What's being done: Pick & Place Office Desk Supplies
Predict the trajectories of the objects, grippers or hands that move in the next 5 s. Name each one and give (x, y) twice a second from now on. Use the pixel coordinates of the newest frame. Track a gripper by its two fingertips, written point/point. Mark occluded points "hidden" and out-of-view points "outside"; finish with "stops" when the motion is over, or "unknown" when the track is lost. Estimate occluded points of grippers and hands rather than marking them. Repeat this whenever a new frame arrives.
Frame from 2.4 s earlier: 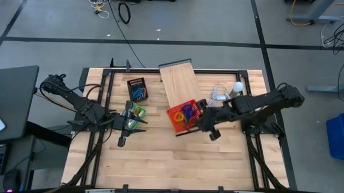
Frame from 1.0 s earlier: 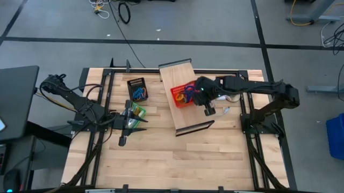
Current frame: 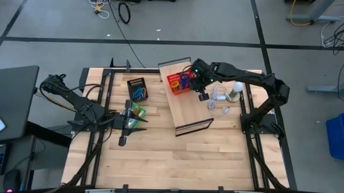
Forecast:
red basket with scissors: (181, 82) (180, 81) (180, 80) (180, 80) (179, 78) (177, 75) (177, 73) stops
robot's left gripper: (148, 122)/(147, 129) (148, 122)/(147, 129) (148, 122)/(147, 129) (148, 122)/(147, 129) (148, 122)/(147, 129) (148, 122)/(147, 129) (148, 122)/(147, 130) (148, 122)/(147, 129) (148, 122)/(147, 129) (148, 122)/(147, 129) (147, 132)/(146, 139)
robot's right gripper: (191, 90)/(191, 88) (190, 89)/(189, 84) (187, 90)/(186, 85) (185, 95)/(185, 95) (181, 90)/(181, 90) (179, 83)/(179, 83) (179, 86)/(179, 86) (177, 82)/(177, 82) (176, 80)/(176, 80) (173, 100)/(173, 100) (181, 146)/(179, 145)

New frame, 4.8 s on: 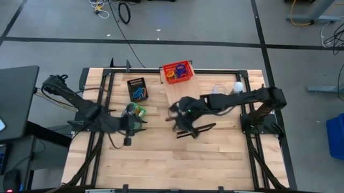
robot's left gripper: (147, 122)/(147, 129) (149, 131)/(149, 137) (150, 106)/(151, 111) (147, 93)/(150, 99) (148, 91)/(151, 96) (146, 87)/(150, 92) (145, 92)/(148, 97) (142, 94)/(145, 99) (144, 90)/(147, 96) (148, 96)/(151, 102) (144, 98)/(146, 104)
robot's right gripper: (173, 128)/(172, 127) (189, 145)/(188, 143) (199, 135)/(198, 133) (205, 129)/(203, 122) stops

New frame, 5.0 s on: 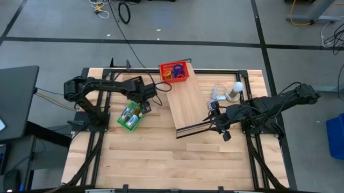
black basket with rubber bands: (136, 88) (136, 88) (136, 88) (136, 88) (136, 88) (135, 88) (136, 88) (137, 89) (138, 90) (150, 103) (165, 109)
robot's left gripper: (144, 98)/(146, 104) (144, 97)/(146, 102) (143, 92)/(147, 99) (143, 93)/(146, 100) (142, 95)/(144, 99) (142, 97)/(142, 97) (144, 93)/(145, 93) (142, 90)/(142, 90) (143, 103)/(143, 103) (148, 116)/(148, 117) (159, 126)/(159, 126)
robot's right gripper: (206, 129)/(203, 121) (205, 129)/(202, 121) (205, 129)/(202, 121) (205, 129)/(202, 121) (204, 129)/(201, 121) (204, 129)/(201, 121) (204, 129)/(201, 121) (204, 129)/(201, 121) (204, 129)/(201, 121) (203, 129)/(200, 120) (213, 127)/(209, 119)

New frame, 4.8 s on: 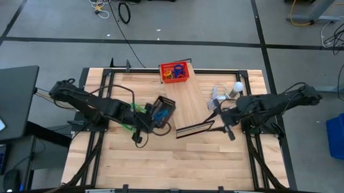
black basket with rubber bands: (161, 111) (170, 107) (177, 104) (179, 98) (179, 94) (178, 91) (180, 91) stops
robot's left gripper: (156, 125)/(156, 125) (163, 122)/(162, 123) (168, 115)/(168, 115) (171, 108)/(171, 109) (171, 106)/(170, 106) (172, 103)/(172, 104) (175, 99)/(173, 103) (174, 93)/(172, 97) (166, 95)/(165, 100) (154, 96)/(154, 102) (147, 107)/(148, 113)
robot's right gripper: (206, 132)/(202, 123) (219, 125)/(216, 118) (220, 122)/(218, 115) (219, 122)/(217, 115) (219, 121)/(216, 114) (219, 121)/(216, 114) (219, 121)/(216, 114) (208, 119)/(207, 114) (189, 116)/(189, 116) (180, 107)/(180, 107) (180, 103)/(180, 103)

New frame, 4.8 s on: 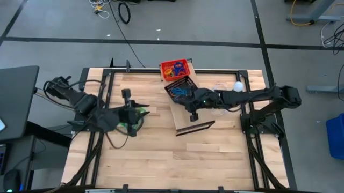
robot's left gripper: (150, 105)/(151, 111) (143, 112)/(144, 118) (137, 112)/(139, 118) (137, 114)/(138, 120) (137, 116)/(138, 122) (132, 130)/(132, 135) (124, 133)/(124, 137) (124, 126)/(123, 130) (127, 125)/(126, 130) (129, 127)/(129, 130) (133, 130)/(133, 130)
robot's right gripper: (179, 103)/(179, 103) (182, 102)/(182, 102) (175, 101)/(175, 101) (175, 94)/(175, 94) (177, 101)/(177, 101) (176, 135)/(176, 135) (192, 140)/(192, 140) (198, 139)/(196, 134) (201, 143)/(199, 138) (204, 145)/(201, 140) (211, 153)/(209, 150)

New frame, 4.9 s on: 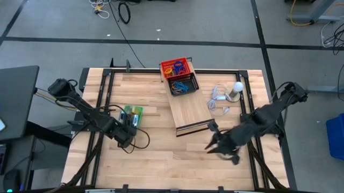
green basket with batteries: (131, 118) (133, 118) (138, 117) (144, 117) (152, 116) (163, 108) (170, 112) (177, 111) (183, 112) (187, 112) (188, 112)
robot's left gripper: (132, 130)/(132, 130) (134, 130)/(134, 131) (137, 131)/(137, 131) (142, 131)/(142, 131) (148, 129)/(148, 129) (157, 120)/(157, 120) (162, 122)/(162, 122) (168, 122)/(168, 122) (173, 122)/(173, 122) (176, 120)/(176, 120) (178, 119)/(176, 120)
robot's right gripper: (207, 152)/(204, 148) (229, 138)/(228, 136) (219, 127)/(219, 125) (217, 127)/(217, 125) stops

